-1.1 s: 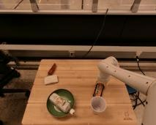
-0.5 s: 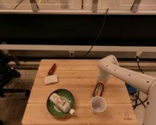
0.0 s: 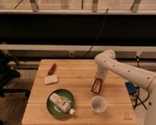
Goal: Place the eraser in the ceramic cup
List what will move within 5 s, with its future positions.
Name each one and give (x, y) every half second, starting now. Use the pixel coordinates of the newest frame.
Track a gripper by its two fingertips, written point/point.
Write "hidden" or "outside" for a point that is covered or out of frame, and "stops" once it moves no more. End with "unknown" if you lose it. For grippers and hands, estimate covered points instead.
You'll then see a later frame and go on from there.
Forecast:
black and orange eraser: (97, 86) (96, 82) (96, 82) (96, 84) (97, 89) (98, 94) (99, 96) (100, 97) (100, 98) (100, 100) (100, 100)
robot's right gripper: (99, 81)/(98, 80) (97, 76)/(97, 76) (98, 76)/(97, 76) (98, 78)/(97, 77) (99, 82)/(97, 81) (100, 86)/(99, 86) (101, 88)/(100, 87) (102, 89)/(101, 88) (102, 90)/(101, 90) (103, 91)/(101, 90) (107, 92)/(95, 89)

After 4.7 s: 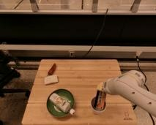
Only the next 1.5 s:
black and orange eraser: (100, 100) (100, 100) (99, 102) (98, 109)
robot's right gripper: (104, 91)/(99, 90) (110, 93)/(93, 89) (111, 93)/(93, 89) (111, 92)/(94, 88)

